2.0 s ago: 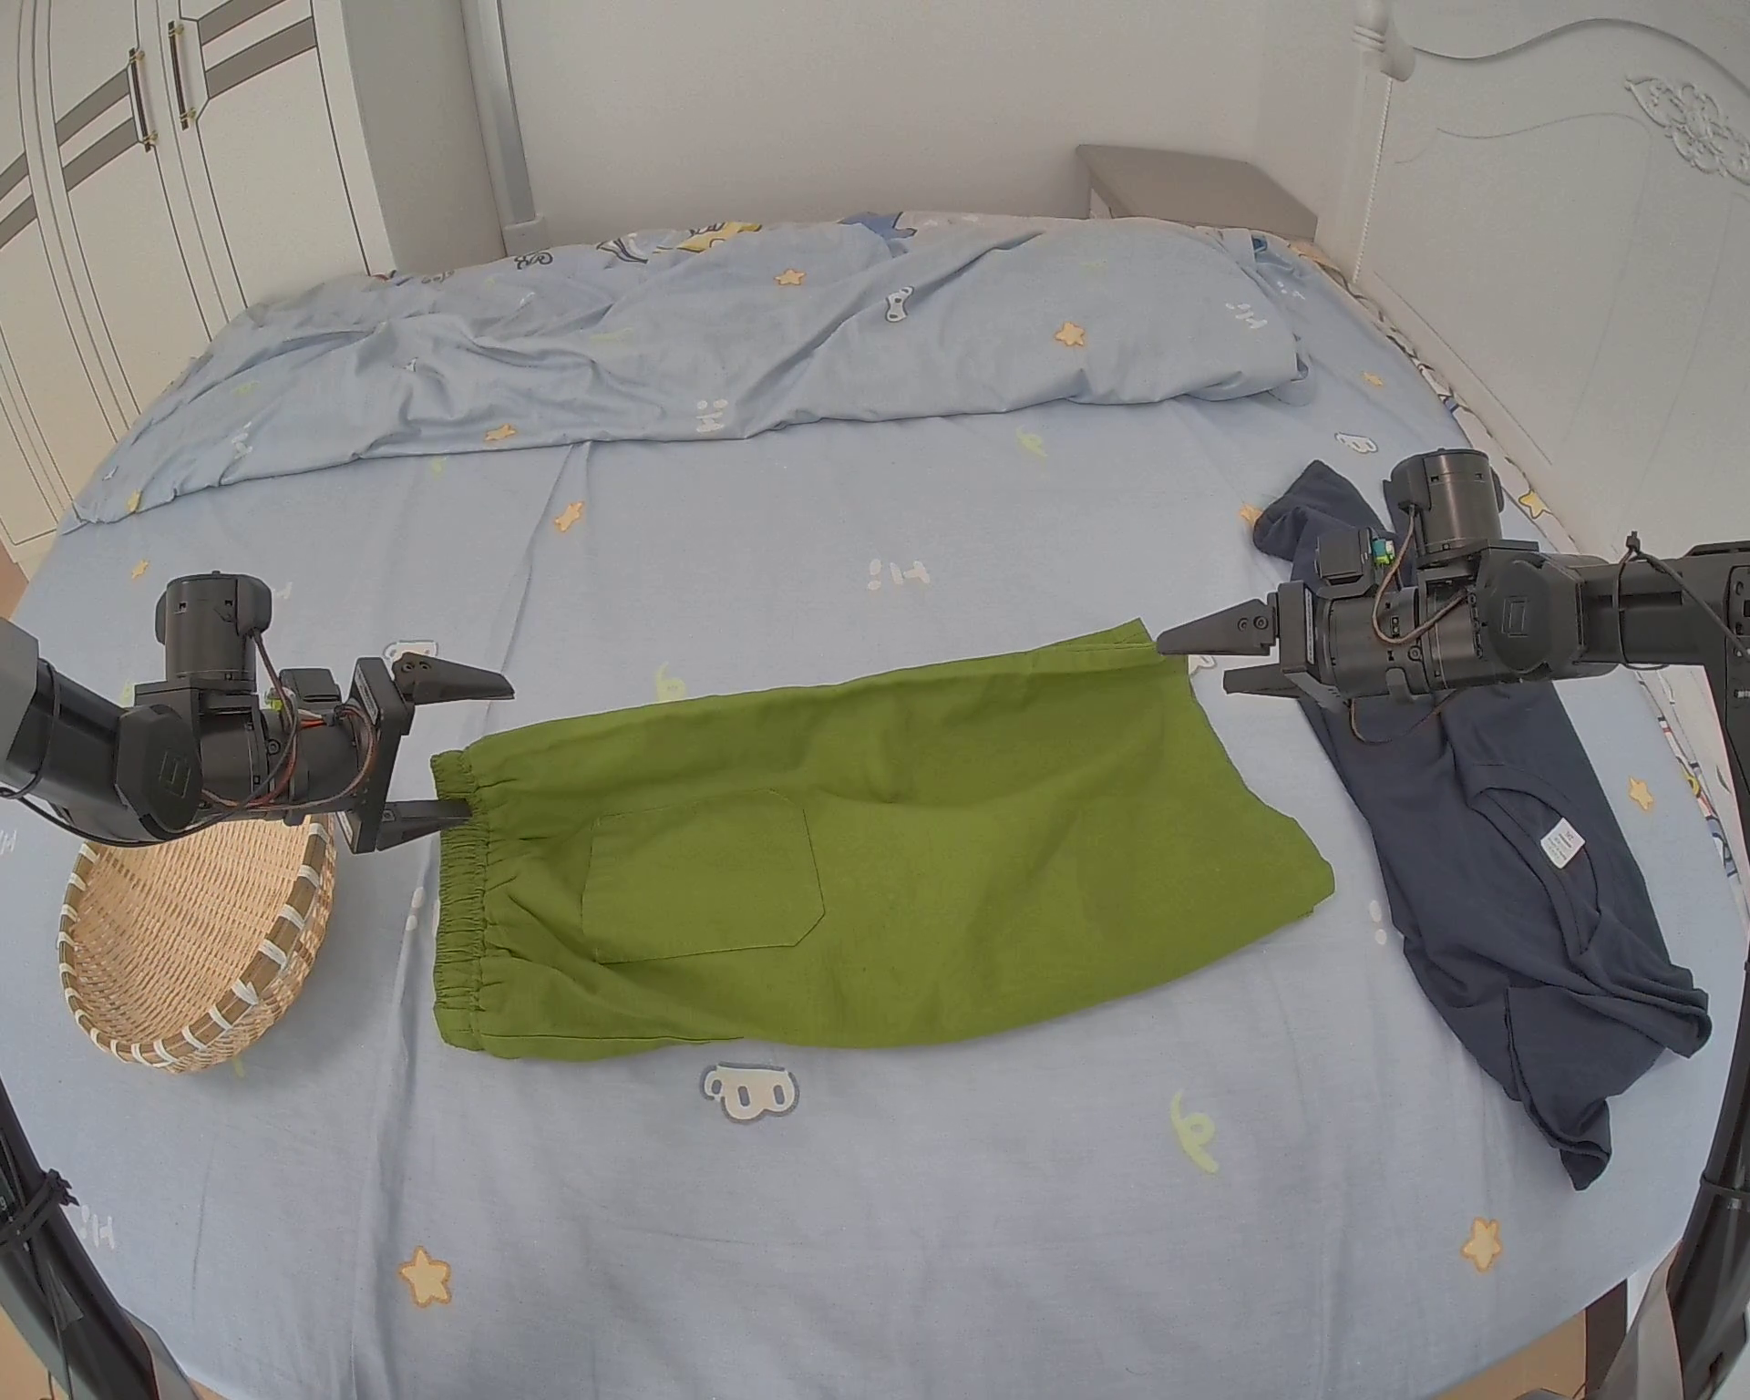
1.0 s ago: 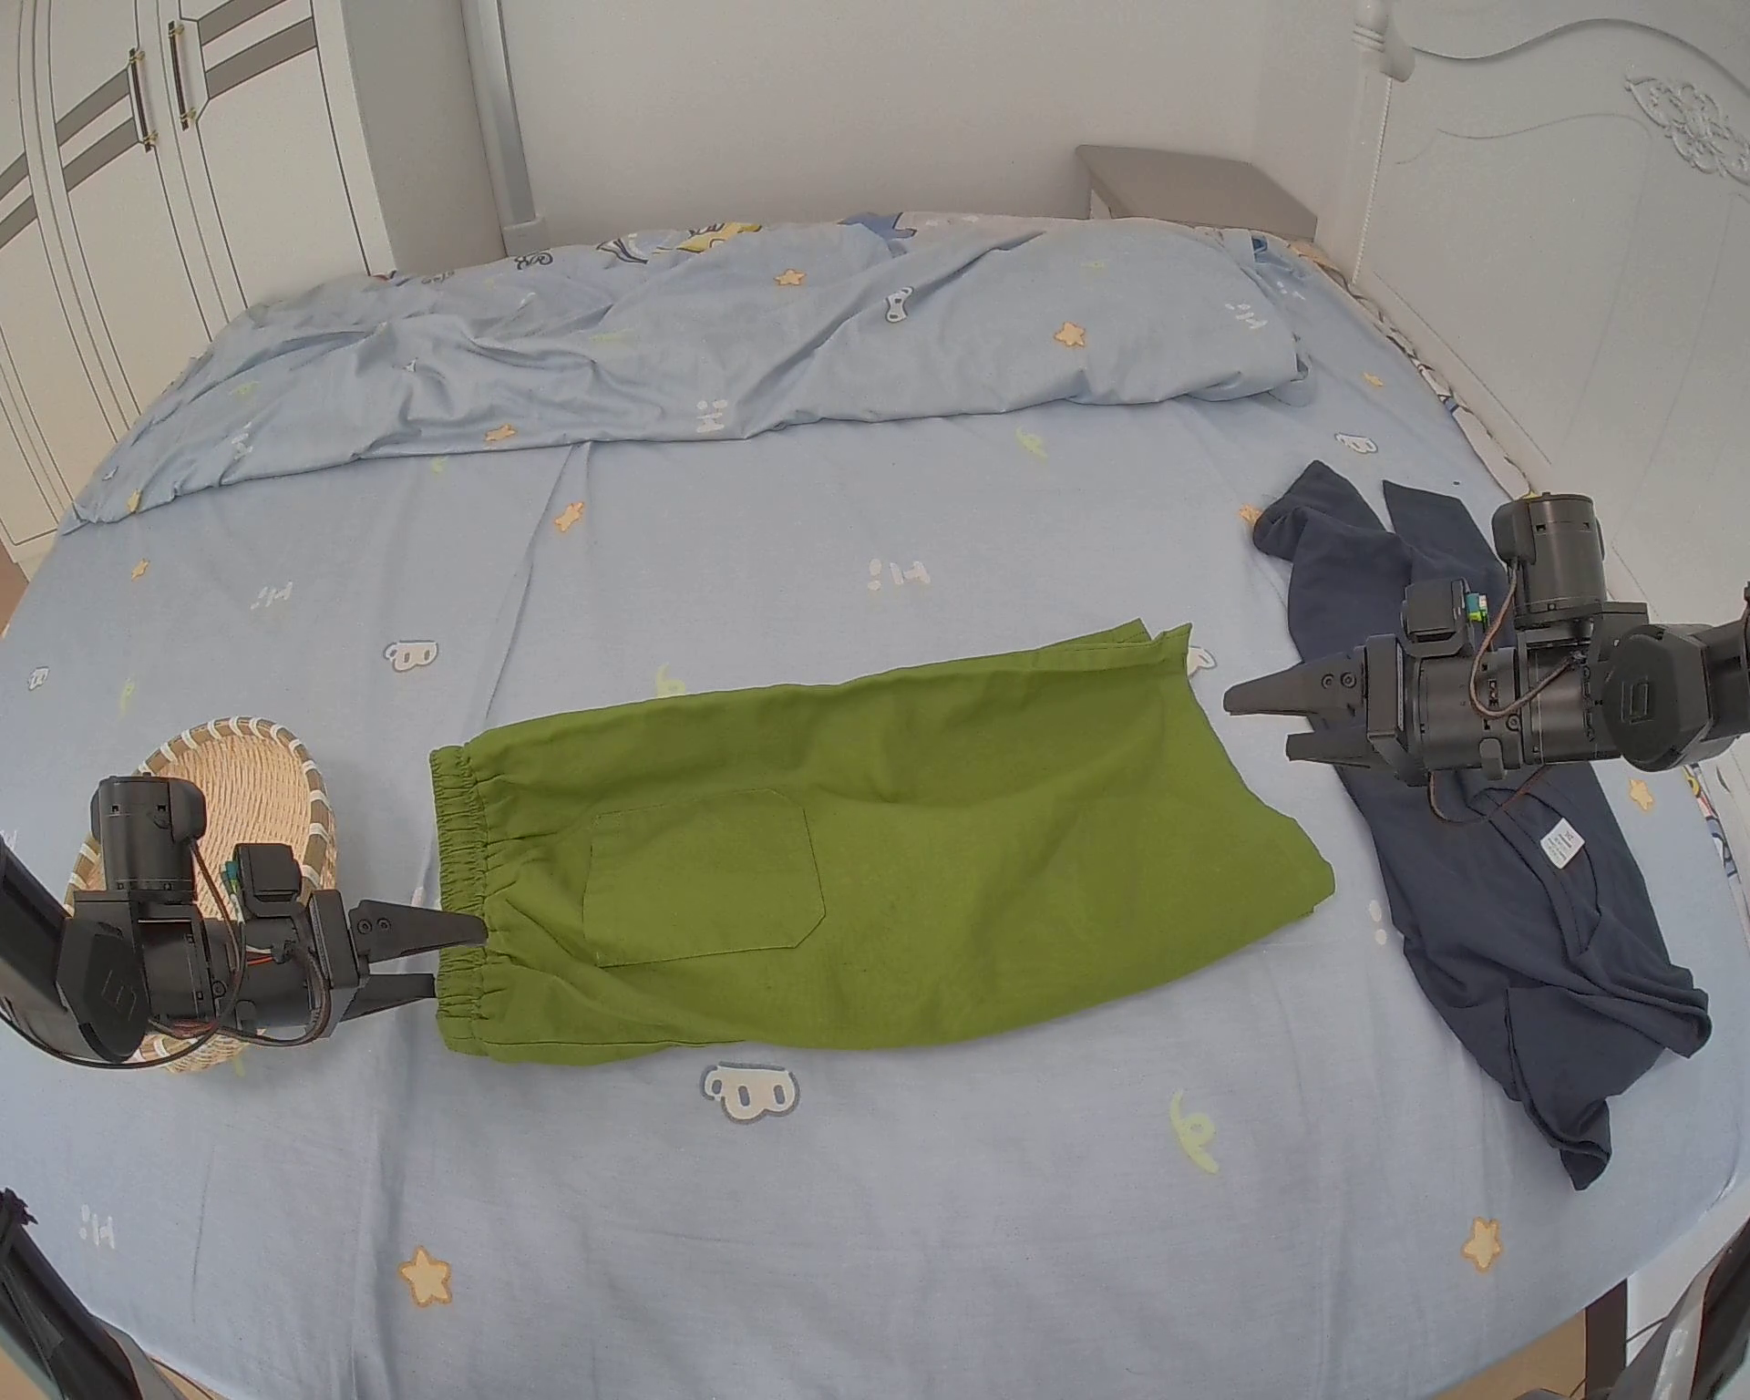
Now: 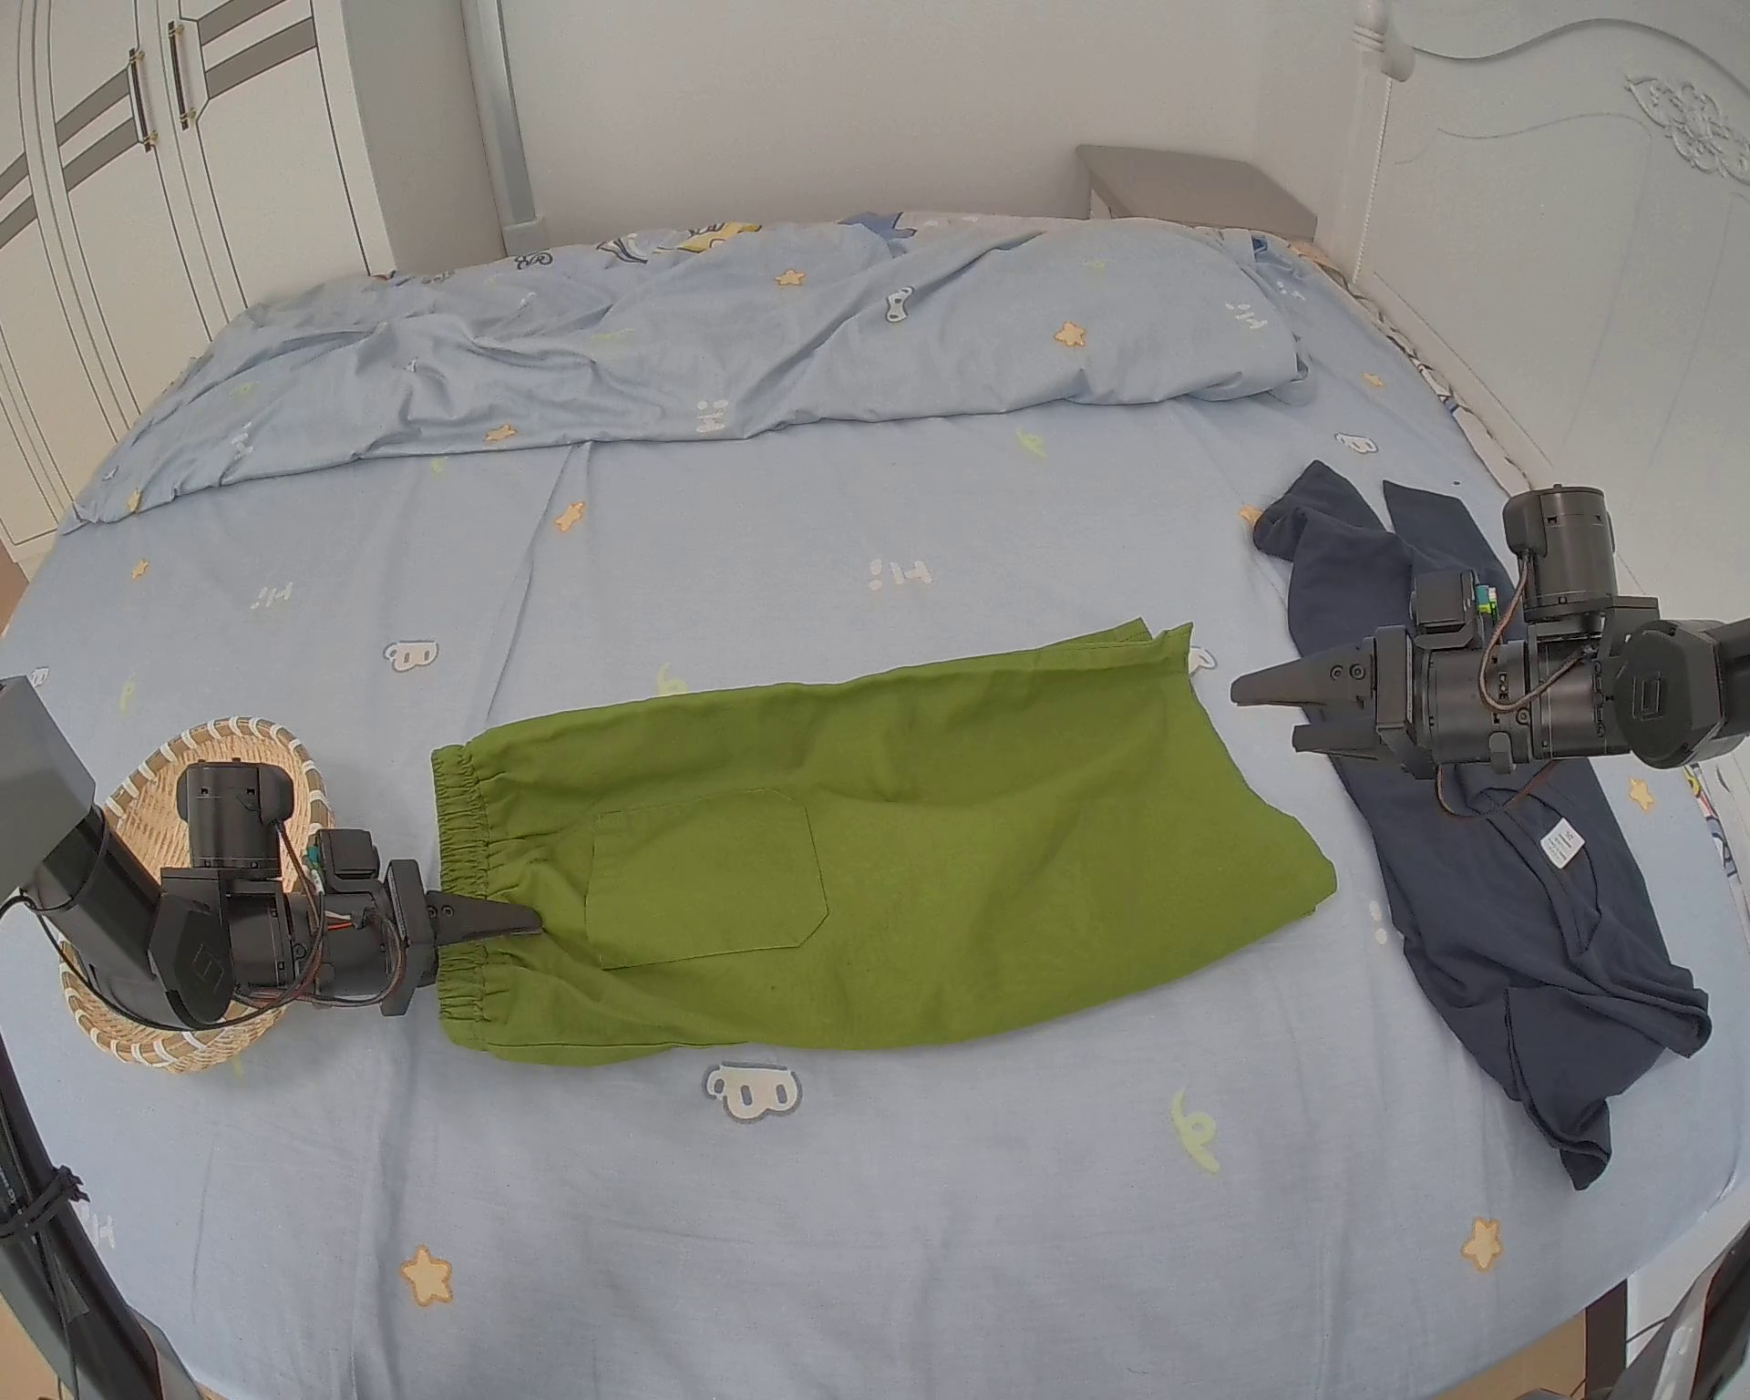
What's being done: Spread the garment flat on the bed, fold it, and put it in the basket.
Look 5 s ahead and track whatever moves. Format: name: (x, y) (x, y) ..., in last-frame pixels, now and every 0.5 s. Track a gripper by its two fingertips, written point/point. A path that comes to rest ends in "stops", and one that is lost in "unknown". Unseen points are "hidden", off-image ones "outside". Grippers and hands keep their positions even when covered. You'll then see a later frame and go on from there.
green shorts: (875, 856) (856, 856) (848, 856) (848, 856) (848, 856) (860, 932) (873, 1008) (882, 1147) (857, 1173) (825, 1166) (793, 1159)
robot's left gripper: (509, 940)/(527, 911) (480, 919)/(484, 906) (471, 915)/(475, 902) (473, 915)/(476, 901) (472, 913)/(475, 900) (472, 945)/(476, 929) (447, 1027)/(451, 1013) (441, 1188)/(446, 1179) (427, 1236)/(434, 1231) (400, 1220)/(410, 1215) (335, 1077)/(346, 1072)
robot's right gripper: (1229, 697)/(1287, 740) (1240, 736)/(1299, 783) (1210, 807)/(1266, 857) (1180, 851)/(1231, 906) (1219, 867)/(1225, 875) (1239, 879)/(1243, 884) (1281, 1016)/(1285, 1020) (1324, 1227)/(1327, 1227) (1319, 1253)/(1339, 1255) (1341, 1123)/(1384, 1130) (1394, 923)/(1432, 955)

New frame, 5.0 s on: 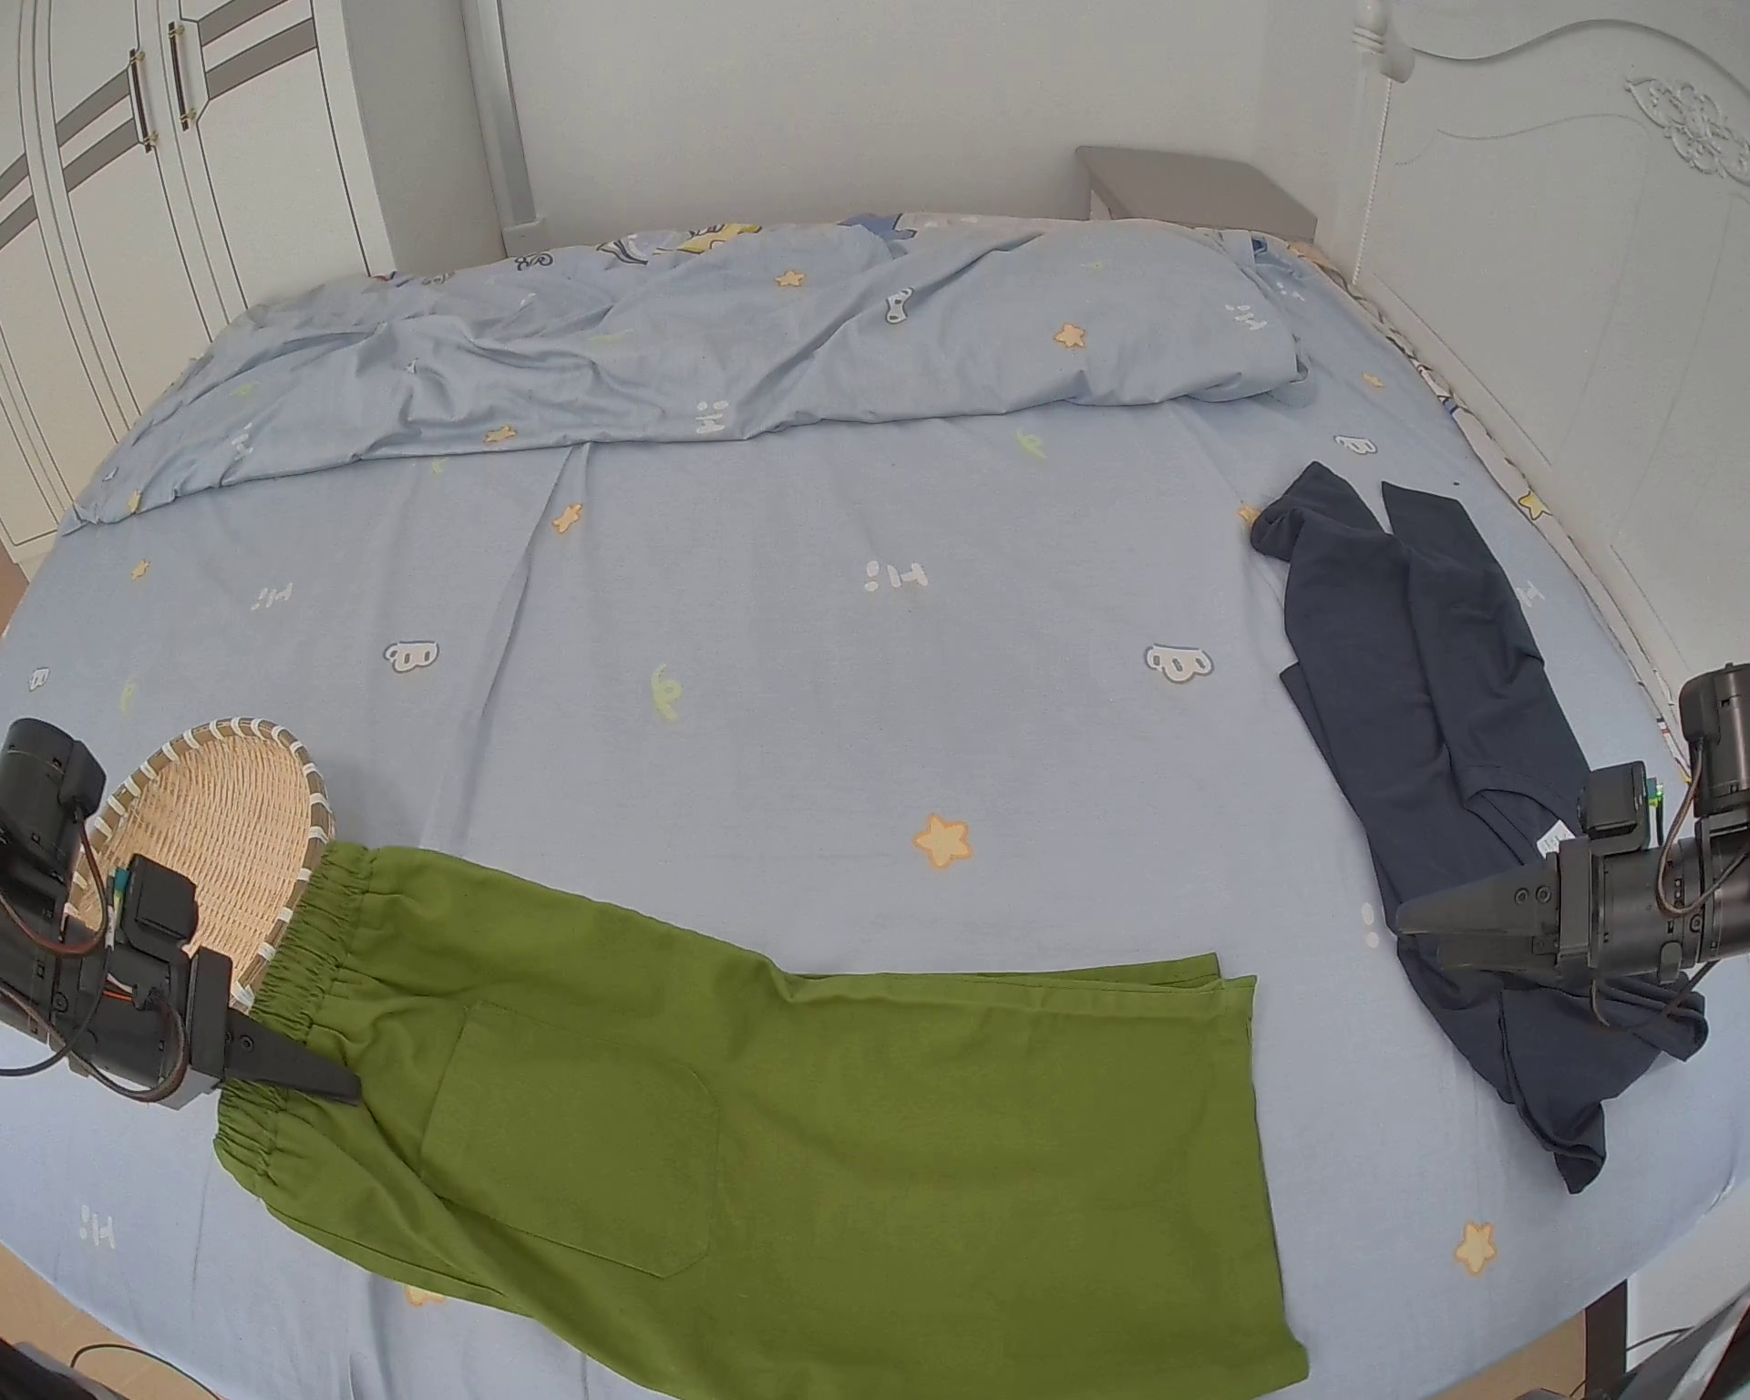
green shorts: (793, 1159) (782, 1161) (771, 1162) (843, 1166) (915, 1169) (958, 1182) (973, 1192) stops
robot's left gripper: (335, 1077)/(346, 1072) (286, 1051)/(298, 1047) (414, 1088)/(432, 1095) (637, 1074)/(660, 1095) (907, 1152)/(935, 1176) (1023, 1239)/(1050, 1263) (1067, 1135)/(1226, 1260) (977, 1075)/(1147, 1131) (725, 1054)/(832, 1037) (686, 1119)/(767, 1124) (757, 1173)/(841, 1193)
robot's right gripper: (1394, 923)/(1432, 955) (1402, 902)/(1438, 931) (1389, 919)/(1431, 943) (1374, 942)/(1419, 960) (1372, 943)/(1418, 961) (1374, 941)/(1419, 959) (1371, 946)/(1417, 963) (1352, 975)/(1397, 985) (1183, 1193)/(1225, 1116) (1056, 1243)/(1118, 1167) (1121, 1090)/(1184, 1063)

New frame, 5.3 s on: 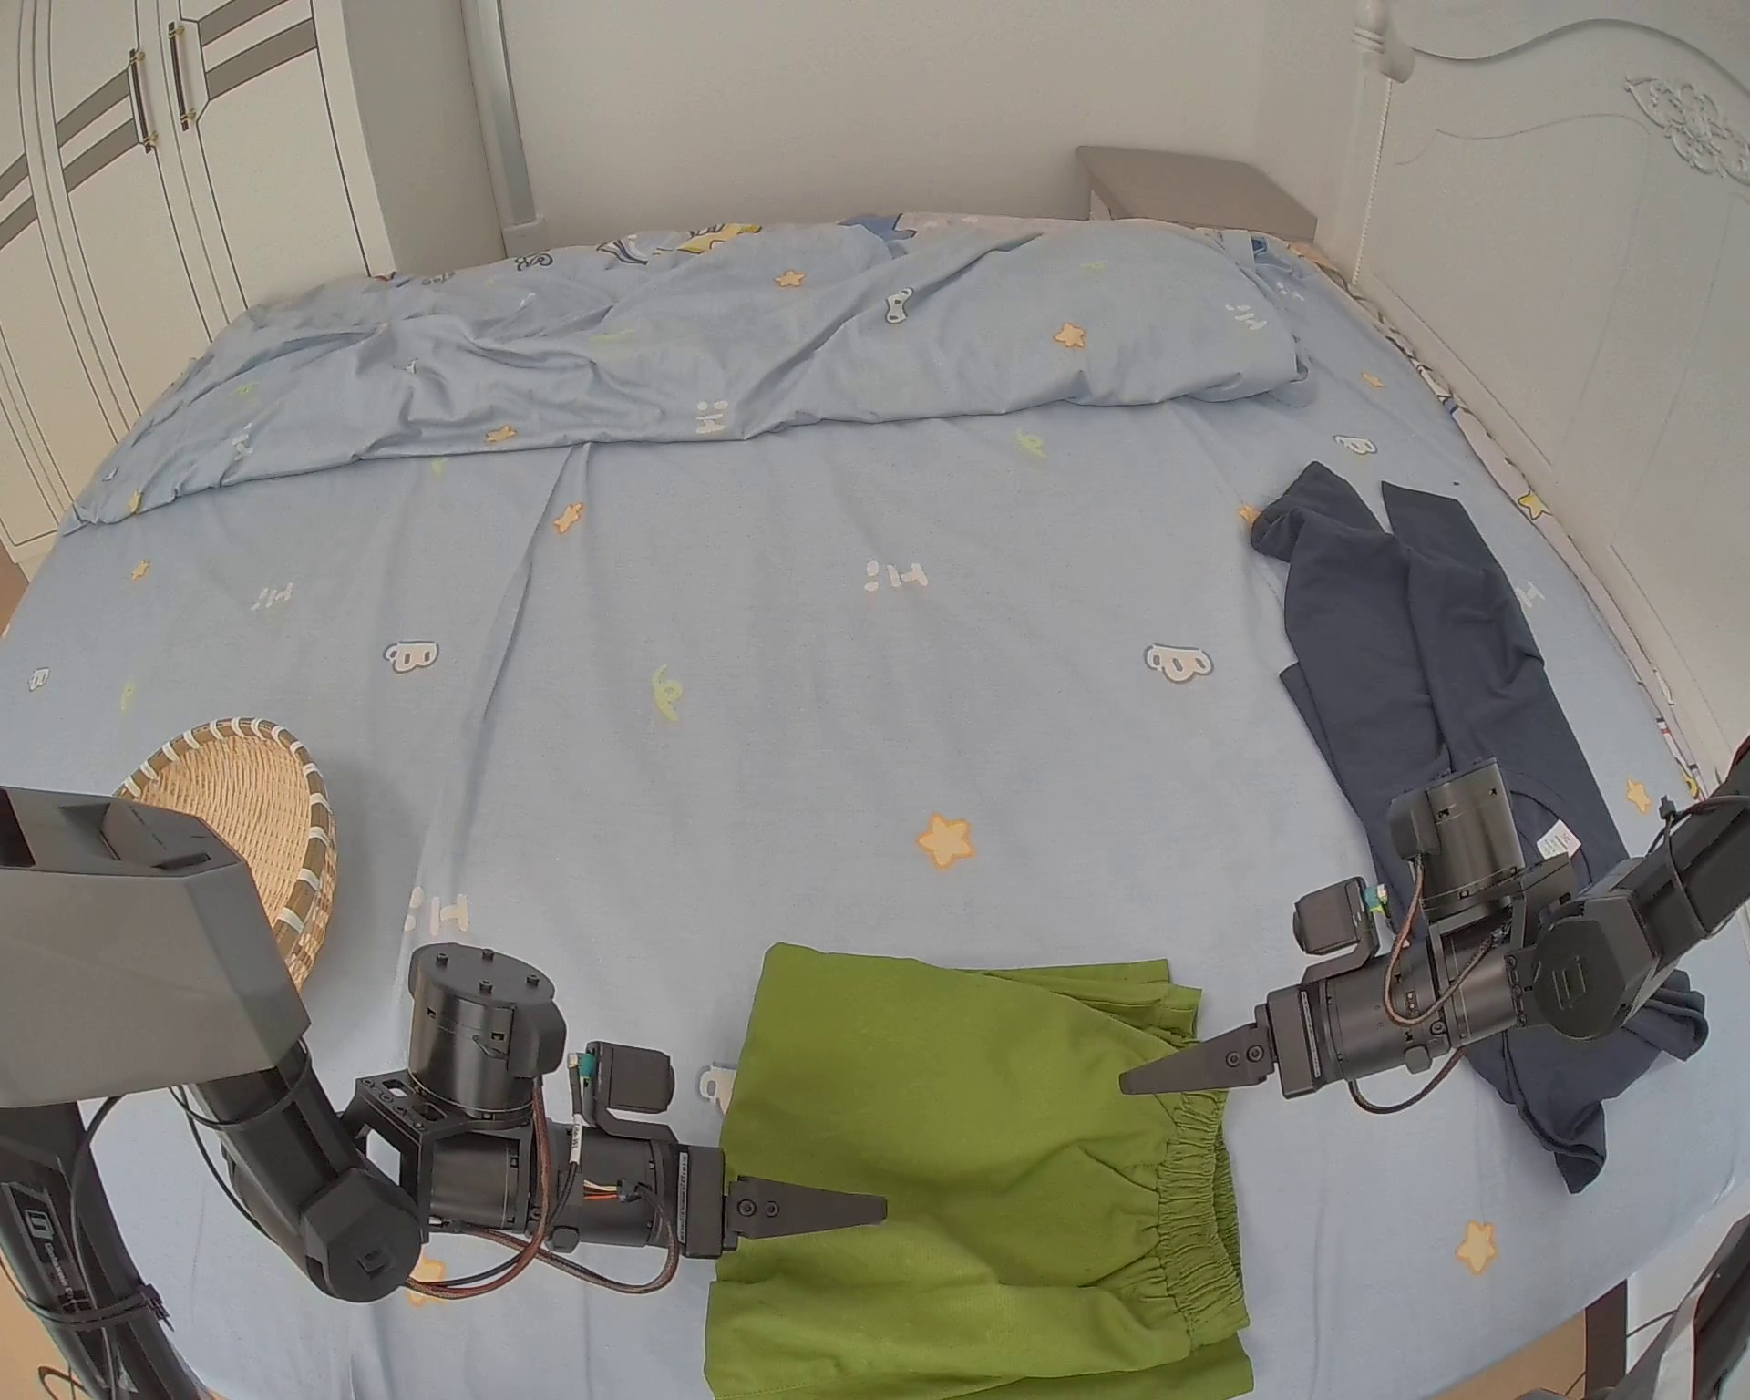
green shorts: (976, 1187) (978, 1187) (922, 1147) (850, 1098) (792, 1059) (788, 1063) (756, 1059) (679, 1015) (544, 915) (409, 814) (376, 809)
robot's left gripper: (784, 1182)/(868, 1199) (828, 1201)/(892, 1213) (835, 1203)/(844, 1202) (763, 1054)/(773, 1049) (739, 1000)/(749, 994) (743, 1001)/(752, 996) (741, 1003)/(750, 999) (636, 886)/(644, 883) (409, 583)/(413, 575) (267, 577)/(269, 569) (272, 752)/(274, 744)
robot's right gripper: (1119, 1084)/(1183, 1062) (1170, 1015)/(1228, 1003) (1282, 900)/(1322, 905) (1319, 857)/(1357, 871) (1319, 859)/(1357, 873) (1317, 864)/(1354, 877) (1312, 874)/(1350, 884) (1305, 895)/(1344, 900) (1315, 891)/(1350, 895) stops

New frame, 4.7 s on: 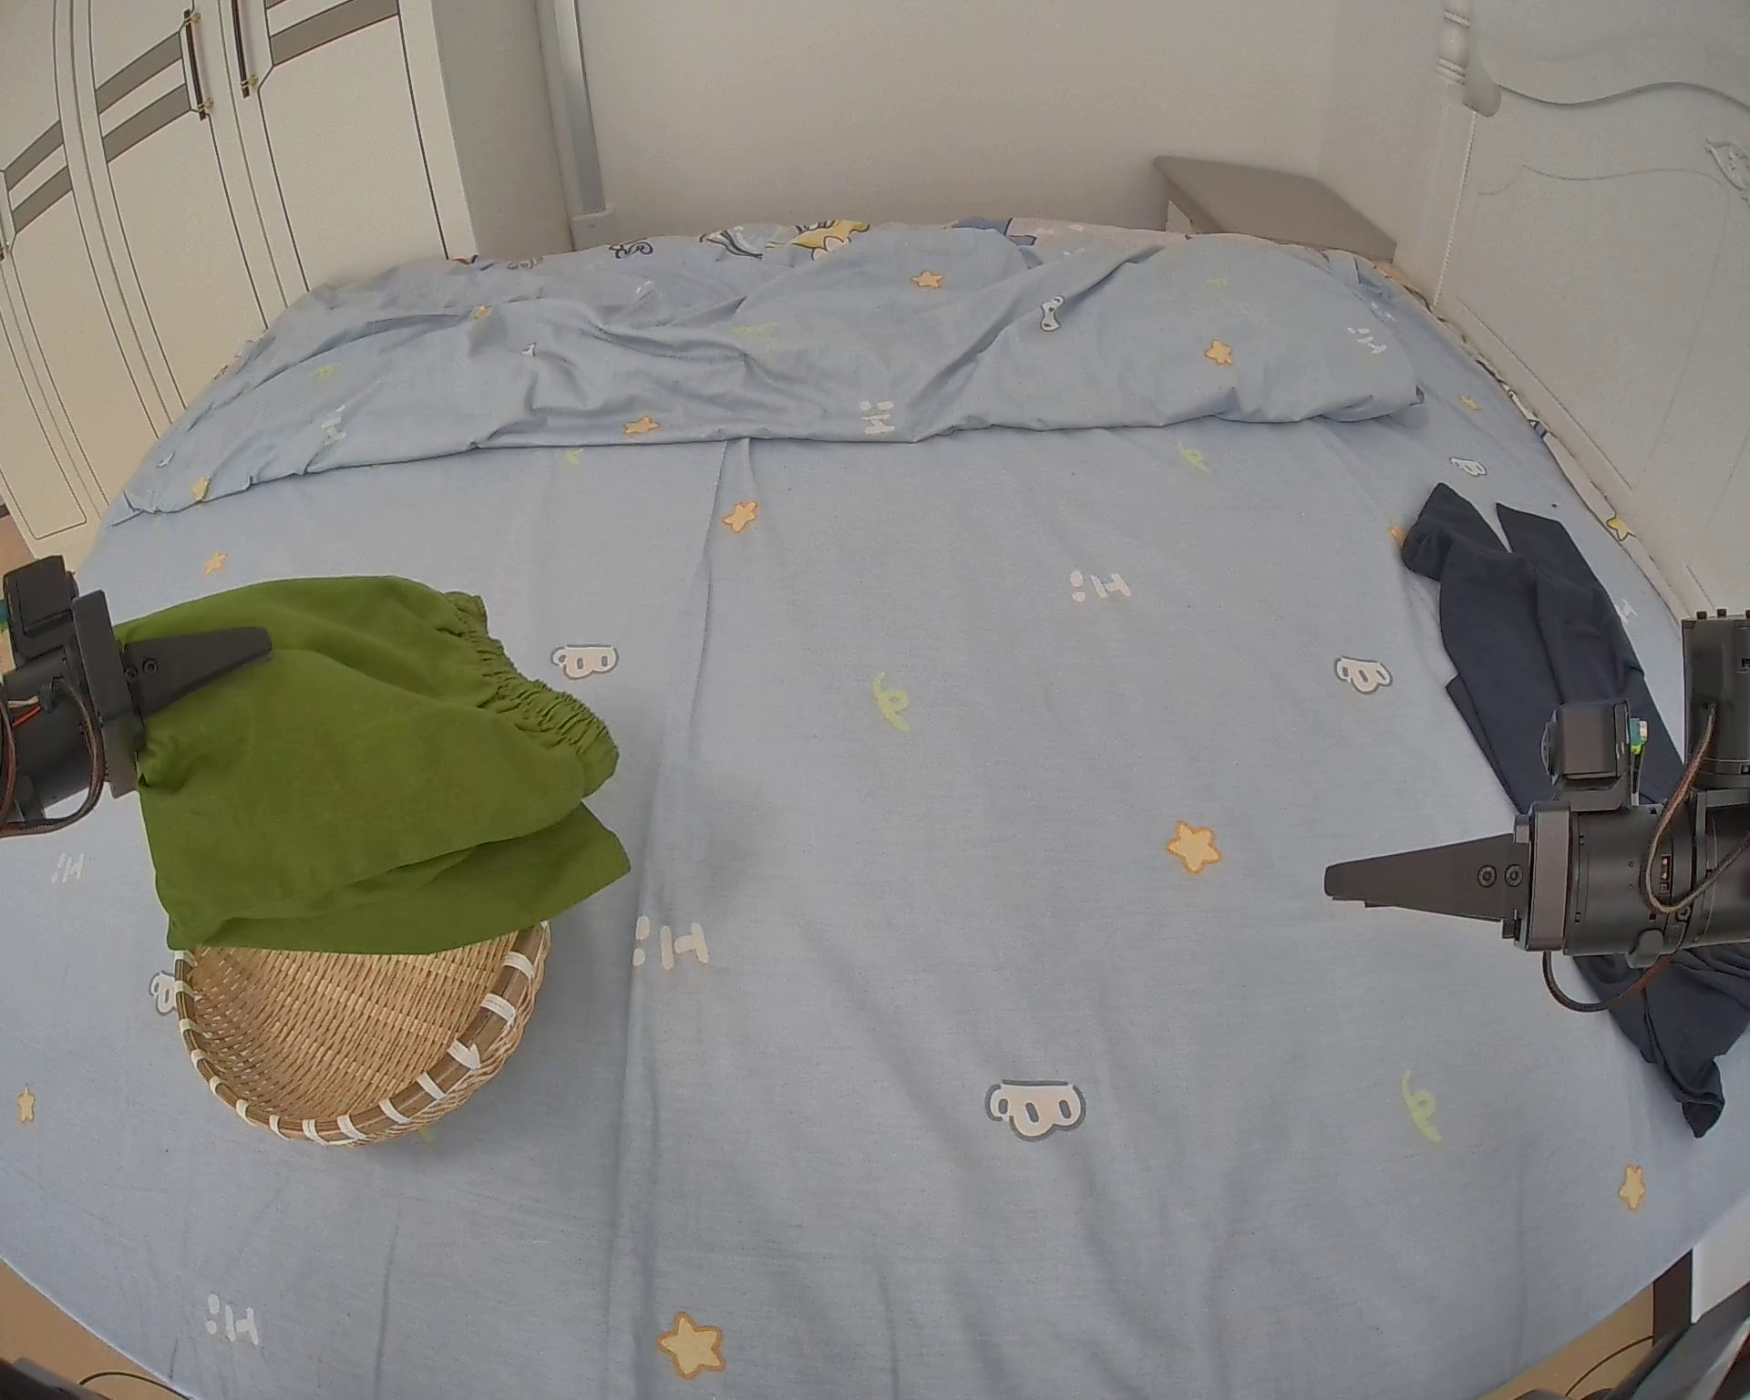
green shorts: (355, 774) (390, 833) (424, 891) stops
robot's left gripper: (251, 634)/(254, 626) (283, 833)/(286, 825) (313, 891)/(316, 883) (328, 927)/(333, 918) (260, 971)/(324, 888) (120, 917)/(207, 867) (127, 1102)/(185, 1160) (129, 1235)/(232, 1353) (75, 1172)/(196, 1239) stops
robot's right gripper: (1322, 885)/(1356, 891) (1310, 911)/(1343, 910) (1274, 969)/(1308, 951) (1261, 984)/(1298, 964) (1253, 985)/(1292, 967) (1269, 984)/(1307, 964) (1420, 1187)/(1439, 1097) (1544, 1345)/(1577, 1206) (1674, 1130)/(1745, 1095) (1695, 1119)/outside (1643, 1177)/(1737, 1110)

